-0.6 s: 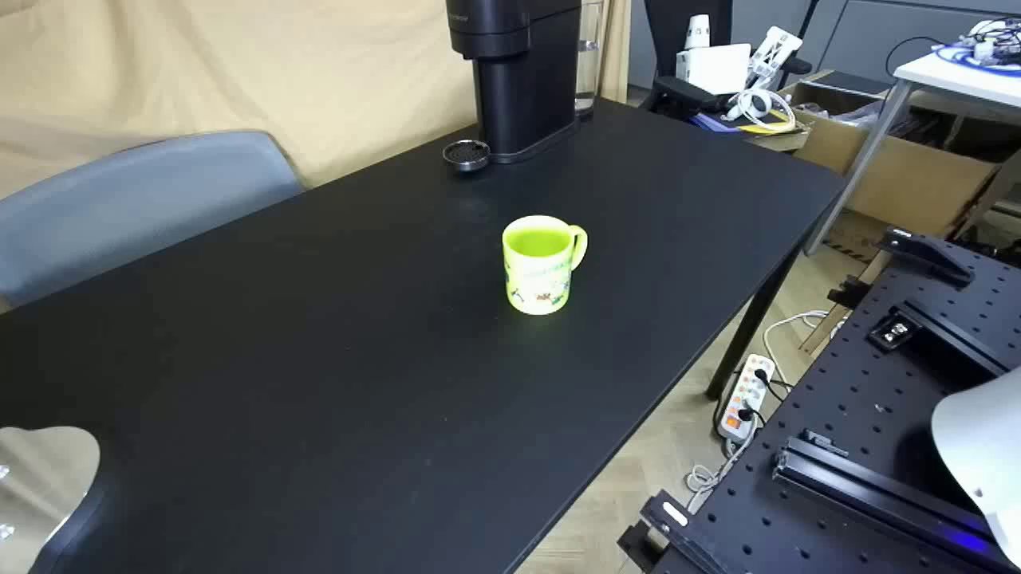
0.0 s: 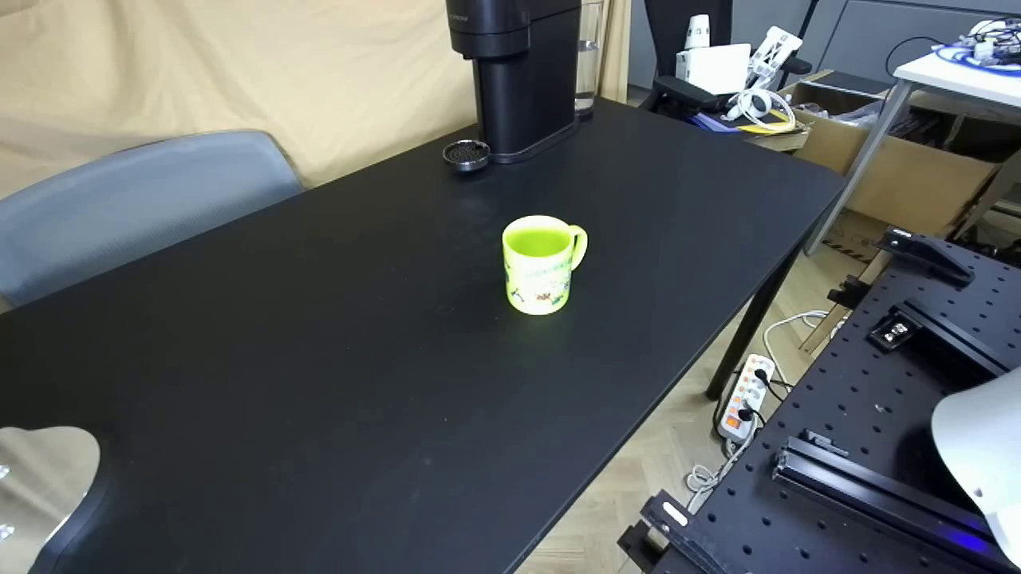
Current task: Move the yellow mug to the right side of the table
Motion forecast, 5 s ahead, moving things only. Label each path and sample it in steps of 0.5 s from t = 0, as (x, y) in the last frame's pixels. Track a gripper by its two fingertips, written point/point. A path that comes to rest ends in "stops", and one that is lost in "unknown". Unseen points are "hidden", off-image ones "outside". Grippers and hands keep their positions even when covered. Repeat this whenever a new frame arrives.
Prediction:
yellow-green mug: (541, 265) (541, 265) (541, 265) (541, 265) (541, 265) (541, 265) (541, 265) (541, 265) (538, 267) (522, 264) (520, 207)
gripper: outside outside outside/(619, 8) (568, 89)/(569, 124) (566, 89)/(572, 126) (567, 137)/(569, 177) (544, 176)/(541, 215) (525, 211)/(524, 244) (523, 232)/(523, 245) (516, 234)/(516, 238) (514, 175)/(513, 179)

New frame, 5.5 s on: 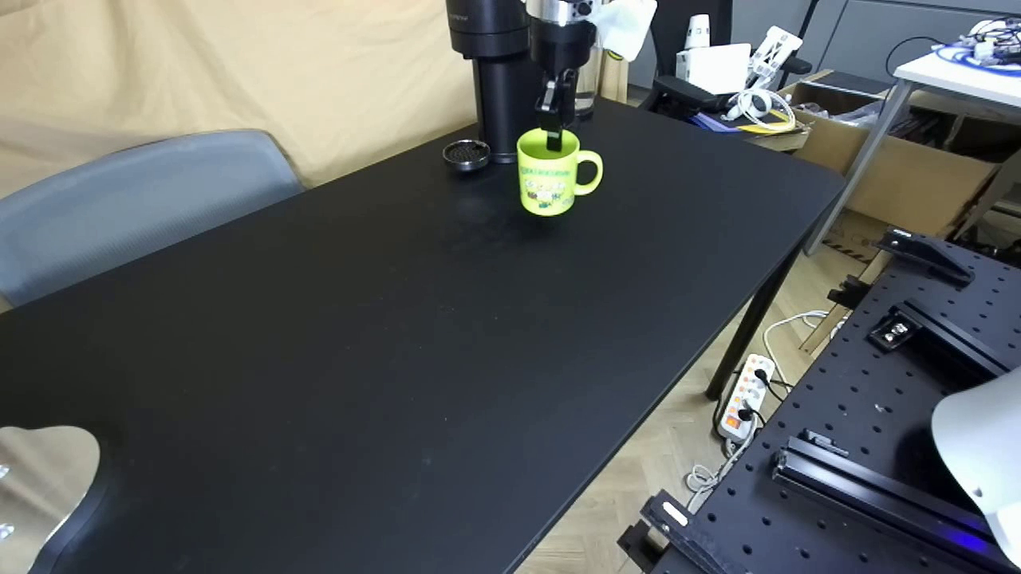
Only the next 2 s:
yellow-green mug: (554, 172) (579, 193) stops
gripper: (556, 142)/(554, 145) (585, 166)/(583, 169) (584, 166)/(577, 174) (573, 130)/(554, 150) (559, 90)/(533, 113)

